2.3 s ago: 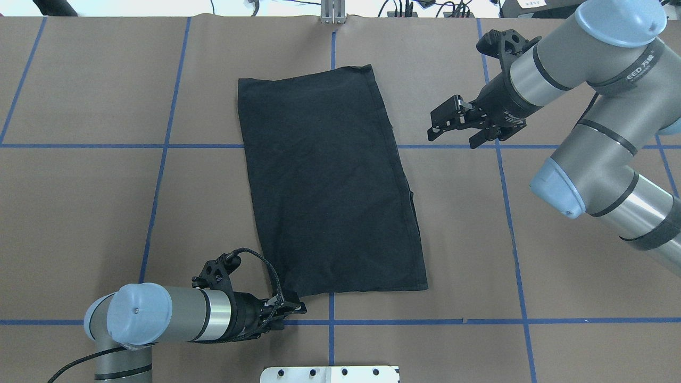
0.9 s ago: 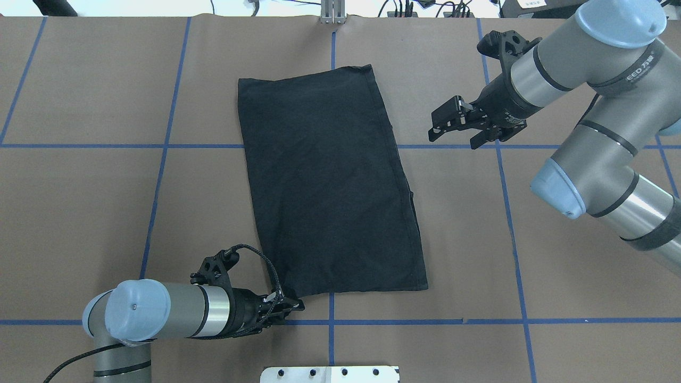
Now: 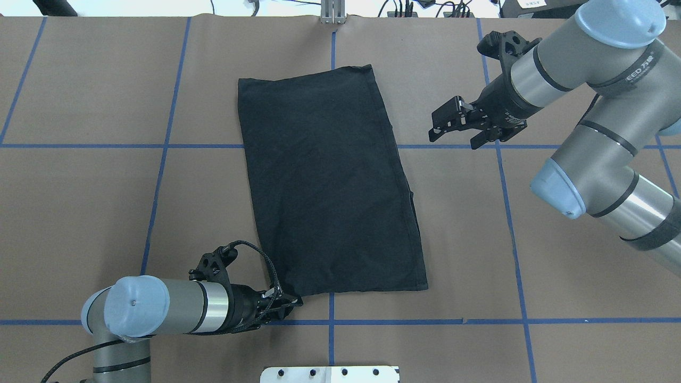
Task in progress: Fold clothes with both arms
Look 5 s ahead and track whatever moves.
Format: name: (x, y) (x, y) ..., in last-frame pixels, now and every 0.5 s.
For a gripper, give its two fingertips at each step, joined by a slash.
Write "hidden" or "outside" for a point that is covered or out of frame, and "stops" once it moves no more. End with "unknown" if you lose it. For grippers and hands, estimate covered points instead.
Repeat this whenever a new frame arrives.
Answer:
robot's left gripper: (284, 314)/(302, 301) (291, 306)/(295, 303) (287, 289)/(288, 288) (271, 271)/(272, 270) (265, 270)/(266, 269) stops
robot's right gripper: (431, 139)/(469, 145) (431, 138)/(469, 145) (432, 142)/(471, 149) (418, 156)/(457, 169) (367, 210)/(405, 228) (363, 247)/(401, 263) (364, 262)/(403, 277) (363, 267)/(402, 281) (363, 270)/(402, 283) (365, 272)/(399, 284) (367, 274)/(395, 284)

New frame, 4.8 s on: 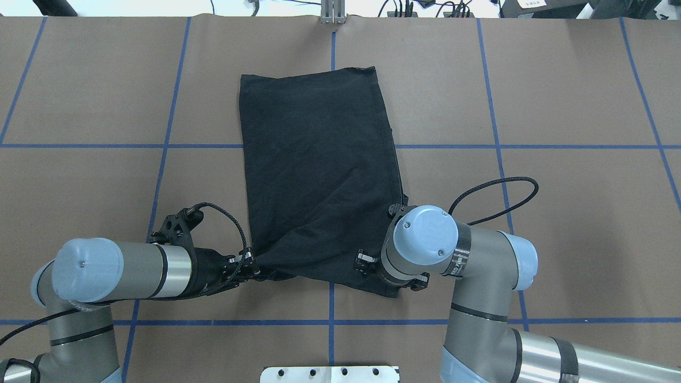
black folded shirt: (321, 179) (321, 178) (320, 178) (320, 181) (319, 211) (318, 221) (319, 219) (320, 213) (322, 193) (322, 182) (318, 174)
robot's left gripper: (264, 273)/(265, 272) (265, 273)/(265, 272) (265, 273)/(266, 272) (261, 274)/(262, 273) (259, 308)/(260, 307) (260, 359)/(261, 358) (261, 339)/(262, 338) (254, 266)/(255, 265) (265, 186)/(265, 186) (259, 143)/(260, 142) (261, 127)/(262, 126)
robot's right gripper: (366, 273)/(397, 284) (374, 276)/(386, 280) (378, 275)/(379, 275) (376, 280)/(377, 280) (375, 315)/(376, 315) (382, 347)/(384, 348) (387, 318)/(389, 318) (396, 241)/(397, 242) (397, 178)/(399, 178) (387, 137)/(388, 137) (380, 124)/(381, 124)

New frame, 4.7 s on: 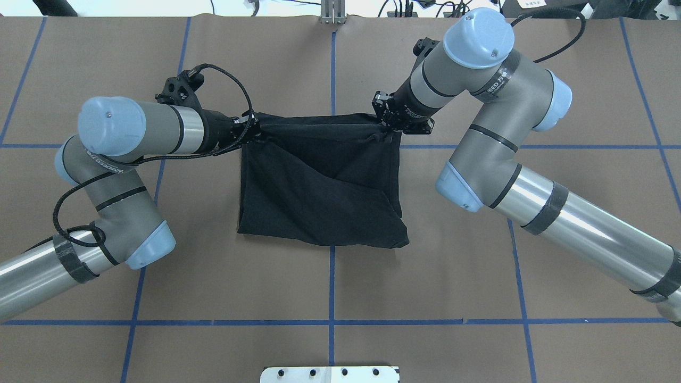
black folded shirt: (321, 180) (317, 171) (314, 162) (314, 155) stops
robot's left gripper: (263, 136)/(263, 136) (258, 120)/(259, 119) (257, 105)/(258, 104) (263, 93)/(264, 92) (264, 84)/(264, 84) (265, 83)/(272, 77) (251, 84)/(277, 58) (251, 84)/(278, 57) (250, 85)/(277, 58) (248, 86)/(274, 61) (246, 87)/(273, 62)
robot's right gripper: (385, 131)/(386, 131) (379, 119)/(380, 120) (380, 113)/(381, 114) (380, 104)/(382, 105) (384, 101)/(385, 101) (380, 96)/(393, 104) (374, 77)/(408, 99) (352, 115)/(388, 125) (352, 141)/(383, 142) (360, 151)/(387, 151) (363, 152)/(382, 151)

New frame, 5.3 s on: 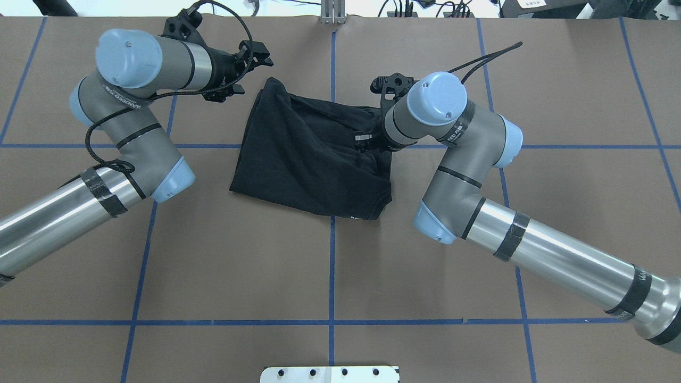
robot's left gripper: (245, 88)/(271, 63) (243, 89)/(270, 65) (242, 89)/(269, 64) (242, 89)/(269, 64) (243, 89)/(270, 64) (244, 88)/(271, 63) (244, 88)/(271, 64) (243, 87)/(270, 63) (222, 79)/(251, 57) (142, 67)/(173, 56) (33, 45)/(70, 50)
robot's right gripper: (363, 150)/(380, 149) (362, 152)/(378, 152) (367, 154)/(371, 154) (366, 149)/(366, 149) (368, 130)/(368, 130) (388, 121)/(388, 121) (400, 123)/(400, 123) (388, 119)/(398, 119) (383, 100)/(417, 103) (441, 76)/(484, 78) (555, 85)/(601, 81)

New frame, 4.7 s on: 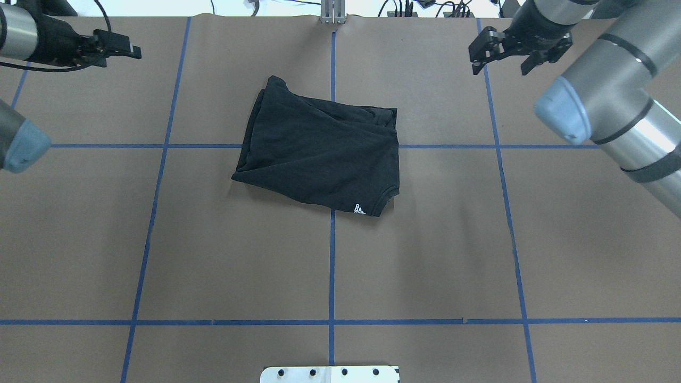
robot's left gripper: (106, 61)/(138, 54) outside/(35, 47) outside outside outside outside outside outside outside outside outside
robot's right gripper: (479, 73)/(524, 73) (599, 94)/(645, 89) (653, 113)/outside outside outside outside outside outside outside outside outside

